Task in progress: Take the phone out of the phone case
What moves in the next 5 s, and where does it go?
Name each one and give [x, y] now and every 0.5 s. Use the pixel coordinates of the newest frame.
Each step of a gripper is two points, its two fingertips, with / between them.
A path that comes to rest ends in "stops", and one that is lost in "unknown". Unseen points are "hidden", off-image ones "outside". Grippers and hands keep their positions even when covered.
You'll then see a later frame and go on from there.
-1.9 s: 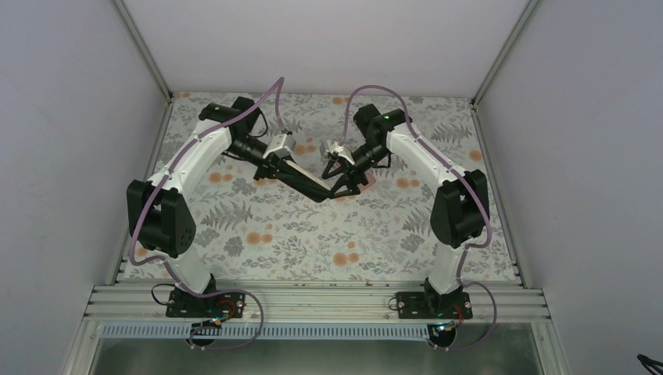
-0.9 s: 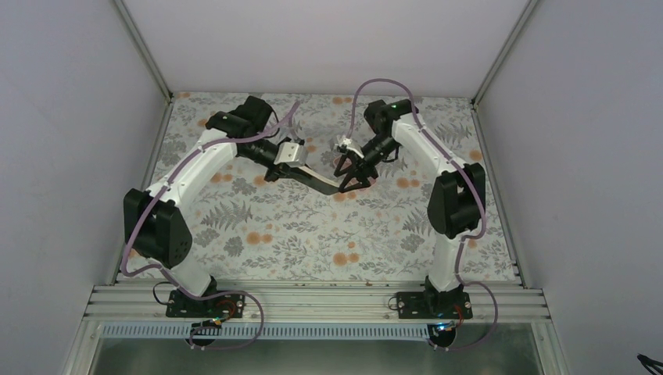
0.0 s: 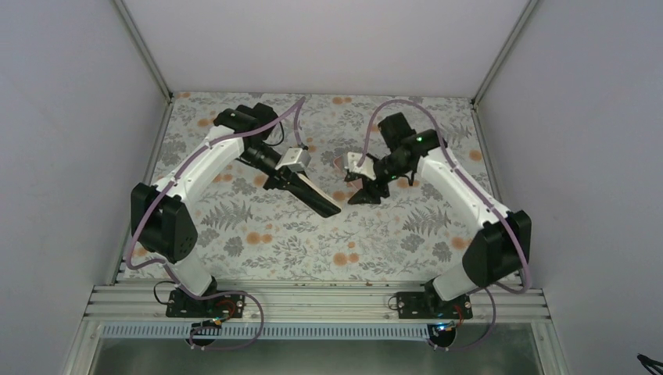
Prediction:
robot's right gripper: [350, 203]/[347, 180] [340, 210]/[338, 190] [341, 203]/[339, 185] [342, 202]/[340, 184] [343, 209]/[341, 194] [342, 205]/[341, 194] [342, 201]/[342, 190] [341, 194]/[342, 184] [337, 193]/[339, 182] [333, 189]/[336, 177] [322, 191]/[324, 180]

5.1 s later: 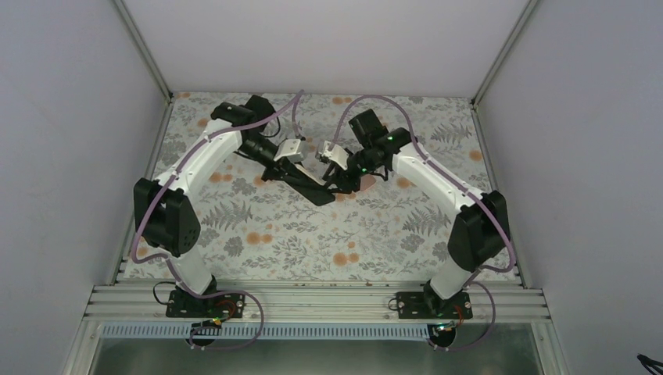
black phone: [309, 183] [311, 180] [313, 171] [308, 149] [317, 137] [330, 90] [330, 86] [328, 89] [329, 85] [333, 79] [336, 75]
beige phone case: [309, 182] [311, 179] [313, 170] [308, 148] [317, 137] [330, 90] [330, 86] [328, 89] [330, 85] [333, 79] [337, 75]
robot's left gripper: [310, 180]/[309, 183] [312, 175]/[311, 177] [314, 165]/[313, 168] [309, 110]/[313, 143] [299, 100]/[313, 137] [323, 105]/[343, 136] [321, 99]/[346, 125] [313, 99]/[340, 122] [313, 97]/[340, 119] [311, 89]/[339, 110] [304, 84]/[330, 103]
robot's right gripper: [321, 190]/[323, 179] [319, 185]/[322, 174] [321, 173]/[321, 172] [315, 151]/[315, 149] [329, 144]/[330, 142] [339, 106]/[341, 105] [339, 102]/[341, 102] [338, 105]/[339, 105] [337, 103]/[338, 102] [337, 97]/[338, 97] [333, 97]/[335, 97]

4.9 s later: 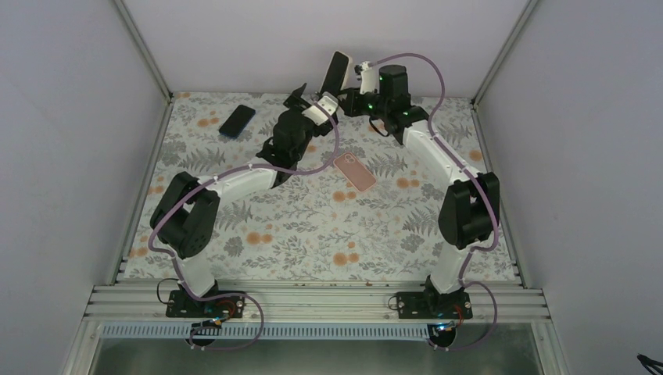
black phone: [336, 75] [339, 77] [345, 79] [351, 74] [349, 74] [346, 75] [341, 75] [327, 71] [277, 58] [238, 67] [210, 117]
beige phone case: [337, 75] [340, 77] [346, 79] [352, 75] [350, 74] [348, 76] [345, 76] [338, 80] [342, 97] [353, 118] [375, 143]
robot's left gripper: [304, 84]/[331, 104] [307, 86]/[325, 99] [312, 83]/[327, 96] [315, 77]/[331, 89] [319, 79]/[330, 88] [327, 81]/[332, 85] [322, 82]/[325, 85] [321, 88]/[323, 90] [223, 57]/[226, 58] [223, 71]/[225, 73] [189, 133]/[191, 135]
robot's right gripper: [334, 96]/[335, 96] [332, 98]/[333, 98] [335, 99]/[336, 99] [337, 93]/[339, 94] [336, 93]/[337, 93] [336, 91]/[338, 91] [330, 93]/[332, 93] [333, 98]/[334, 97] [354, 118]/[355, 118] [355, 136]/[356, 136] [387, 155]/[388, 155]

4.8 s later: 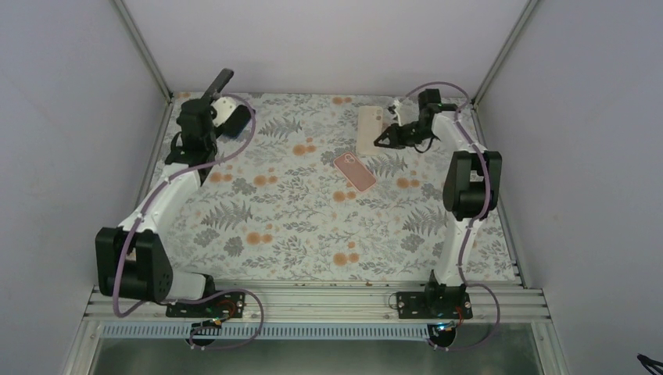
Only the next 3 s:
black phone: [215, 87] [198, 178] [207, 184] [216, 190] [225, 196] stops
beige phone case: [370, 131] [386, 167] [389, 173] [392, 180] [395, 185] stops
robot's left gripper: [198, 106]/[201, 107] [184, 182]/[185, 184] [184, 196]/[185, 198] [184, 187]/[193, 201] [204, 178]/[224, 200] [234, 176]/[253, 202] [234, 123]/[260, 150]
robot's right gripper: [376, 144]/[377, 144] [394, 178]/[394, 179] [405, 193]/[405, 193] [403, 192]/[408, 196] [415, 176]/[434, 178] [428, 172]/[452, 169] [428, 126]/[463, 110]

